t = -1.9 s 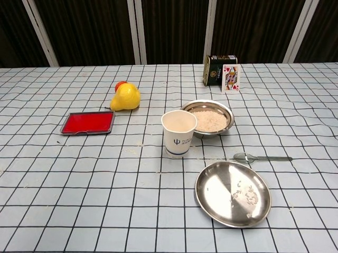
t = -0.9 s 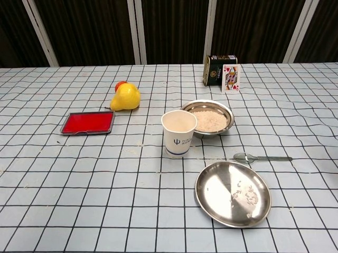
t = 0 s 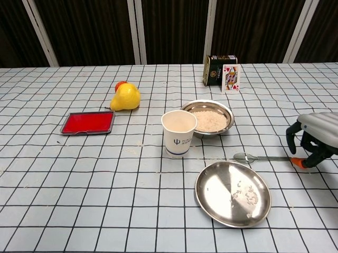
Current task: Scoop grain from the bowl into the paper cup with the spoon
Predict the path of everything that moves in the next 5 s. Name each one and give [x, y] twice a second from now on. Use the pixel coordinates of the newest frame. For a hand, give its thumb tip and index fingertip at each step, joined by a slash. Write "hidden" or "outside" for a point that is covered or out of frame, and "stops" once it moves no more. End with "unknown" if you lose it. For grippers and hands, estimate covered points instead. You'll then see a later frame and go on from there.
clear plastic spoon: [259, 158] [259, 158] [259, 158] [259, 158] [259, 158] [258, 158] [257, 151] [258, 117] [247, 104] [231, 106] [226, 104]
robot hand: [292, 160]/[294, 152] [291, 159]/[290, 151] [289, 161]/[285, 151] [287, 161]/[283, 152] [285, 163]/[281, 155] [284, 163]/[282, 157] [284, 157]/[283, 151] [286, 119]/[284, 113] [273, 100]/[271, 95] [254, 98]/[251, 92] [246, 94]/[243, 89]

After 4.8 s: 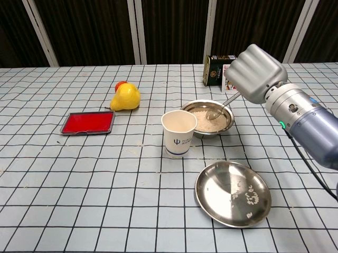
clear plastic spoon: [224, 105] [229, 103] [230, 110] [226, 117] [224, 119] [231, 118] [234, 120] [234, 119] [231, 117] [228, 113] [227, 113]
robot hand: [245, 95]/[242, 90] [247, 93]/[245, 89] [249, 102]/[246, 97] [245, 110]/[242, 105] [245, 114]/[242, 108] [254, 116]/[252, 111] [260, 118]/[259, 113] [261, 117]/[259, 111] [257, 115]/[256, 109] [256, 111]/[254, 106] [255, 112]/[254, 106]

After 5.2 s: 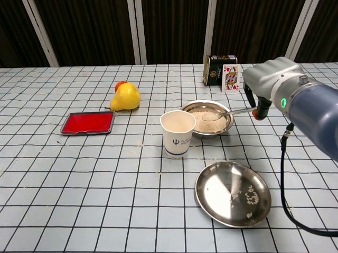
clear plastic spoon: [227, 113] [219, 103] [210, 105] [202, 113] [195, 115] [189, 115] [186, 114] [187, 112] [191, 114] [191, 116] [188, 115]
robot hand: [255, 112]/[253, 106] [248, 100]/[247, 95] [240, 102]/[239, 96] [232, 108]/[231, 102] [224, 109]/[222, 103] [217, 106]/[215, 101] [212, 103]/[209, 97] [211, 98]/[208, 93] [214, 99]/[200, 87] [214, 100]/[194, 84] [212, 98]/[192, 82]

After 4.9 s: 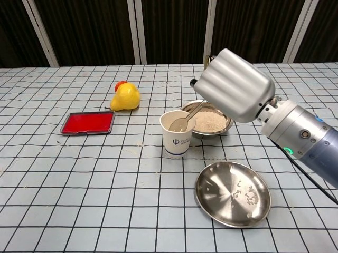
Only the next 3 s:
clear plastic spoon: [190, 115] [183, 111] [189, 100] [215, 134] [239, 179] stops
robot hand: [213, 99]/[193, 83] [206, 93]/[186, 77] [220, 86]/[215, 79] [247, 122]/[242, 115] [272, 168]/[264, 158] [286, 162]/[262, 140] [311, 143]/[269, 102]

